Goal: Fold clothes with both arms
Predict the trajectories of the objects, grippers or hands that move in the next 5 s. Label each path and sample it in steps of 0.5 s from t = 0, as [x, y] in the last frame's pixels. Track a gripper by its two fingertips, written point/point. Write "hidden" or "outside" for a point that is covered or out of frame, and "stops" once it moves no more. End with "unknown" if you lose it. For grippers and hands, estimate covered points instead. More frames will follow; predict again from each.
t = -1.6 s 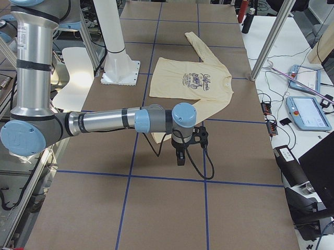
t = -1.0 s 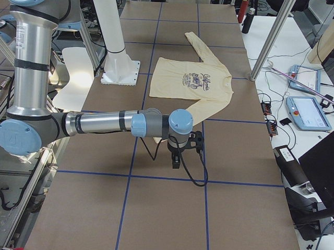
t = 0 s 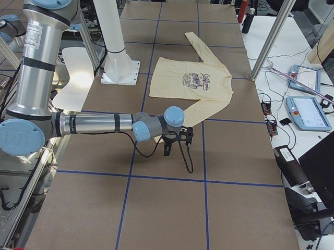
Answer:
robot's right gripper: [168, 137]/[166, 152] [164, 135]/[161, 150] [164, 134]/[159, 146] [163, 135]/[158, 147] [162, 137]/[157, 148] [159, 137]/[155, 148] [155, 143]/[155, 143] [153, 140]/[153, 140] [155, 141]/[154, 142] [159, 138]/[155, 147] [158, 140]/[156, 146]

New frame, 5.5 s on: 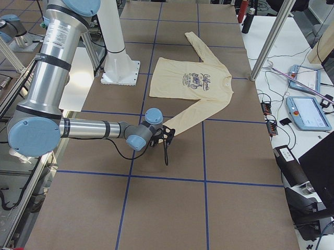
pale yellow long-sleeve shirt: [194, 85] [194, 85] [195, 84] [195, 83] [194, 80] [194, 78] stops
robot's left gripper: outside outside outside outside outside outside outside [188, 1]/[185, 4] [193, 14]/[191, 18] [193, 23]/[192, 27] [192, 29]/[191, 31]
robot's right gripper: [157, 142]/[157, 142] [159, 138]/[159, 138] [177, 117]/[177, 117] [199, 80]/[199, 80] [210, 54]/[210, 54] [213, 45]/[213, 45] [210, 43]/[210, 44] [213, 36]/[209, 44] [212, 52]/[206, 62] [209, 74]/[204, 85] [207, 80]/[201, 91]

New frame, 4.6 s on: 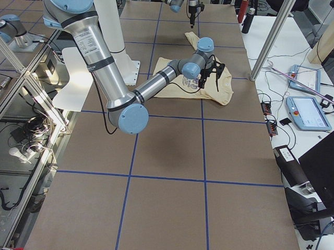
robot's left gripper: [193, 25]/[192, 28] [192, 30]/[191, 32] [191, 32]/[191, 34] [191, 33]/[191, 33] [196, 31]/[196, 31] [203, 39]/[203, 39] [211, 58]/[211, 58] [208, 72]/[208, 72] [207, 80]/[208, 80] [206, 79]/[211, 80] [195, 67]/[201, 68]
robot's right gripper: [208, 77]/[203, 88] [207, 80]/[201, 91] [207, 80]/[201, 91] [207, 80]/[202, 92] [207, 89]/[201, 100] [203, 107]/[198, 118] [199, 115]/[195, 127] [197, 121]/[193, 133] [196, 123]/[192, 135] [196, 121]/[192, 133] [187, 102]/[181, 112]

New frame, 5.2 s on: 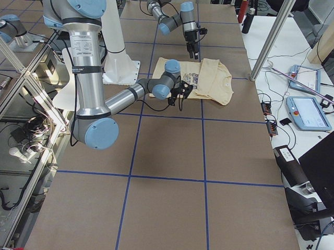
robot's left gripper: [192, 58]/[196, 59] [189, 46]/[192, 47] [188, 45]/[191, 46] [188, 45]/[191, 46] [188, 45]/[191, 46] [188, 46]/[191, 47] [175, 50]/[177, 53] [162, 53]/[164, 57] [159, 56]/[161, 59] [159, 58]/[160, 61] [159, 59]/[160, 62]
robot's right gripper: [180, 95]/[173, 105] [161, 91]/[153, 99] [155, 92]/[146, 100] [153, 92]/[145, 100] [152, 94]/[147, 99] [150, 95]/[150, 95] stops

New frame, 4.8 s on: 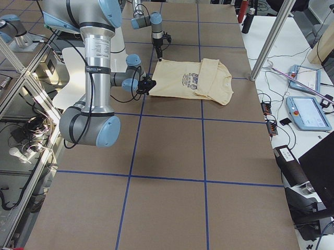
pale yellow long-sleeve shirt: [192, 81] [192, 80] [190, 80] [182, 78] [177, 76] [181, 77] [186, 78] [190, 79] [194, 79] [196, 80] [197, 79]
robot's left gripper: [159, 59]/[160, 62] [159, 60]/[160, 61] [159, 55]/[159, 55] [150, 51]/[150, 51] [144, 49]/[144, 49] [150, 48]/[150, 48] [176, 49]/[176, 49] [195, 51]/[195, 51] [203, 55]/[203, 55] [207, 59]/[208, 59] [207, 59]/[207, 59]
robot's right gripper: [148, 94]/[148, 94] [148, 94]/[148, 94] [148, 94]/[148, 94] [139, 89]/[139, 89] [134, 85]/[134, 85] [142, 86]/[142, 86] [170, 81]/[170, 81] [191, 86]/[191, 87] [201, 95]/[201, 95] [208, 98]/[208, 98] [211, 97]/[211, 97]

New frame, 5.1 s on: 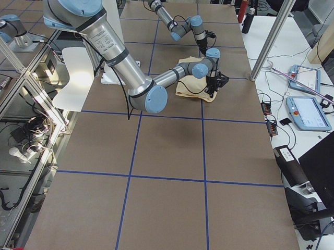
pale yellow long-sleeve shirt: [197, 79] [197, 79] [197, 79] [197, 79] [197, 79] [197, 79] [197, 79] [189, 81] [181, 84] [173, 86] [170, 87]
robot's left gripper: [207, 59]/[207, 59] [207, 59]/[207, 59] [207, 59]/[208, 59] [210, 53]/[213, 53] [209, 45]/[211, 45] [209, 43]/[211, 43] [209, 41]/[211, 42] [208, 39]/[210, 40] [208, 39]/[209, 40] [207, 39]/[208, 40] [202, 40]/[203, 41]
robot's right gripper: [211, 97]/[211, 97] [213, 97]/[213, 97] [215, 96]/[214, 97] [213, 93]/[209, 97] [195, 89]/[189, 93] [183, 89]/[177, 93] [181, 91]/[175, 95] [178, 92]/[178, 93] [173, 88]/[173, 88] [142, 88]/[142, 88] [131, 88]/[126, 90]

